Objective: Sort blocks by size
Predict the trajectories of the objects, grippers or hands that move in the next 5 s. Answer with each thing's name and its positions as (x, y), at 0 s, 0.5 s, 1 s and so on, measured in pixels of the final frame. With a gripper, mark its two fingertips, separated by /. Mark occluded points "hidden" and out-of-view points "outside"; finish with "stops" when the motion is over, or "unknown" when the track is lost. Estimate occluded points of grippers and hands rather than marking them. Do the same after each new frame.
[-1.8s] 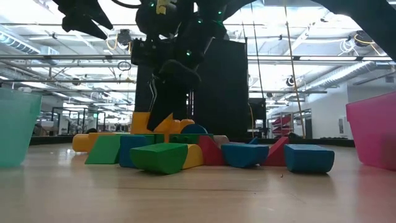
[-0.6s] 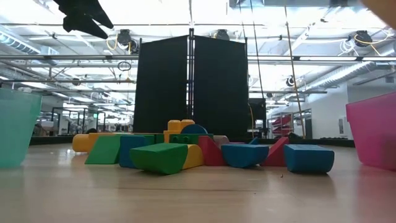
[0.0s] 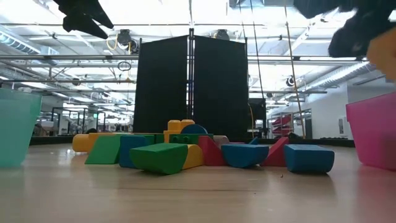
large yellow building block: (388, 55) (389, 82) hidden hidden hidden hidden hidden hidden hidden hidden hidden
teal plastic bin: (16, 127) (16, 127) (16, 127) (16, 127) (16, 127) (16, 127) (16, 127) (16, 127) (16, 127) (20, 127) (27, 127)
robot's left gripper: (108, 37)/(114, 27) (108, 37)/(114, 27) (108, 37)/(114, 27) (108, 38)/(113, 28) (107, 64)/(117, 60) (110, 122)/(123, 125) (152, 140)/(167, 133) (201, 92)/(210, 74) (138, 63)/(150, 58) (128, 123)/(142, 123) (163, 135)/(177, 130)
robot's right gripper: outside outside (387, 68)/(372, 93) (202, 63)/(213, 74) (172, 51)/(180, 67) outside/(210, 14) outside (229, 0)/(235, 10) (215, 71)/(223, 77) (215, 44)/(221, 55) (230, 7)/(235, 22)

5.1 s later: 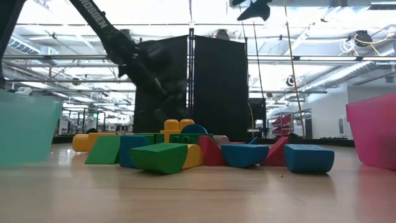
robot's left gripper: (178, 129)/(190, 120) (169, 108)/(183, 104) (170, 135)/(183, 130) (194, 138)/(206, 131) (199, 141)/(210, 133) (181, 65)/(190, 53) (151, 17)/(158, 3) (146, 20)/(153, 6) (143, 23)/(151, 10) stops
robot's right gripper: (231, 5)/(236, 20) (231, 8)/(235, 22) (231, 8)/(235, 22) (231, 5)/(235, 22) (232, 9)/(237, 23) (220, 85)/(227, 88) (215, 127)/(219, 128) (212, 142)/(215, 141) (214, 136)/(216, 136) (217, 126)/(218, 126) (208, 125)/(226, 127)

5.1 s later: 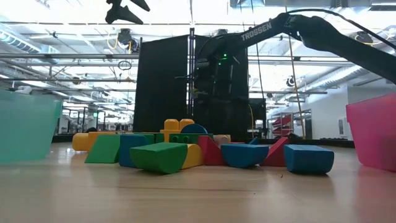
small yellow block: (222, 141) (222, 141) (222, 141) (225, 141) (238, 82) hidden hidden hidden hidden hidden hidden
robot's left gripper: (142, 24)/(149, 11) (140, 27)/(146, 14) (139, 27)/(145, 15) (139, 27)/(145, 15) (139, 27)/(145, 15) (139, 27)/(145, 15) (139, 27)/(145, 15) (139, 27)/(145, 15) (139, 27)/(145, 16) (139, 28)/(145, 16) (137, 29)/(143, 18)
robot's right gripper: (210, 126)/(228, 127) (214, 134)/(233, 134) (217, 145)/(234, 145) (223, 143)/(230, 144) (236, 85)/(242, 86) (360, 46)/(374, 47) outside (346, 38)/outside (213, 80)/(233, 91) (192, 110)/(210, 116) (192, 129)/(210, 133)

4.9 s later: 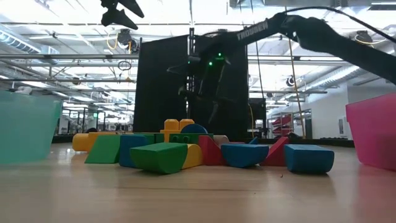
small yellow block: hidden hidden hidden (222, 91) (271, 35) hidden hidden hidden hidden hidden hidden
robot's left gripper: (137, 29)/(143, 17) (136, 30)/(142, 18) (136, 29)/(142, 18) (136, 29)/(142, 19) (136, 29)/(142, 19) (136, 30)/(142, 19) (136, 30)/(142, 18) (136, 30)/(142, 18) (136, 30)/(142, 19) (133, 32)/(138, 22) (128, 36)/(134, 27)
robot's right gripper: (191, 123)/(209, 127) (196, 140)/(211, 143) (201, 140)/(208, 142) (206, 105)/(212, 107) (250, 33)/(259, 36) outside outside outside (216, 66)/(232, 80) (175, 100)/(182, 104) (161, 130)/(168, 130)

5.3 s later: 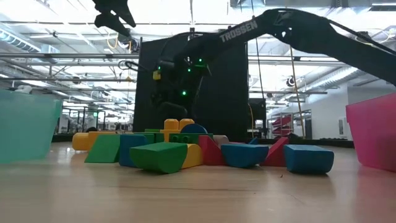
green building block: (168, 138) (174, 123) (192, 67) hidden hidden hidden hidden hidden hidden hidden hidden
robot's right gripper: (167, 148)/(173, 146) (168, 140)/(171, 140) (204, 54)/(206, 59) outside outside outside outside outside outside (363, 7)/(361, 39) (184, 86)/(196, 94)

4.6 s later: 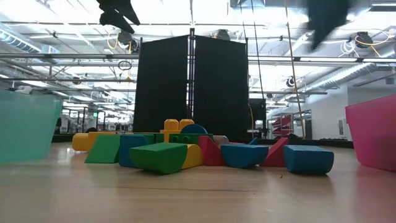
yellow studded building block: (179, 134) (179, 134) (182, 134) (184, 107) hidden hidden hidden hidden hidden hidden hidden
robot's right gripper: (302, 37)/(309, 54) (175, 100)/(187, 106) (174, 147)/(183, 145) (184, 117)/(187, 117) (294, 33)/(296, 38) outside outside outside outside outside outside/(390, 64)

